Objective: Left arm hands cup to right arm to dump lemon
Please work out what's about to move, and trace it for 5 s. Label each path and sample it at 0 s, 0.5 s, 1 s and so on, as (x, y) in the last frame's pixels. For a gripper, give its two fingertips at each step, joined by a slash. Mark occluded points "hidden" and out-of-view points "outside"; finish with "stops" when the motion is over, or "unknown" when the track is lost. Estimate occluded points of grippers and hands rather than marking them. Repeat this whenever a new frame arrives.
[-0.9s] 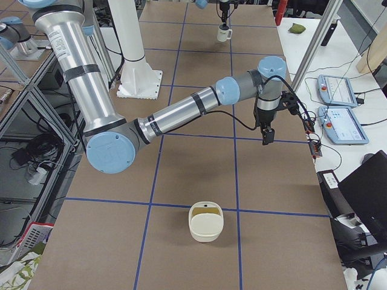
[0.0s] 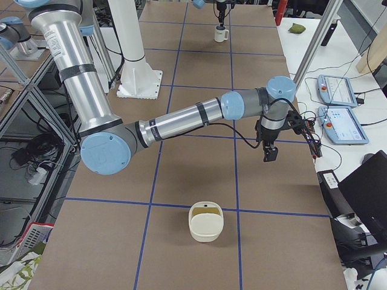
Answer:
robot's left gripper: (223, 26)/(222, 28) (228, 11)/(225, 17) outside/(226, 2) outside/(222, 1) outside/(220, 1) outside/(218, 1) outside stops
robot's right gripper: (258, 142)/(266, 160) (258, 148)/(265, 167) (253, 157)/(259, 176) (246, 165)/(251, 185) (240, 170)/(244, 189) (237, 171)/(241, 190) (233, 174)/(236, 193) (229, 178)/(231, 198) (229, 178)/(231, 198) (230, 177)/(233, 197) (232, 176)/(235, 195)

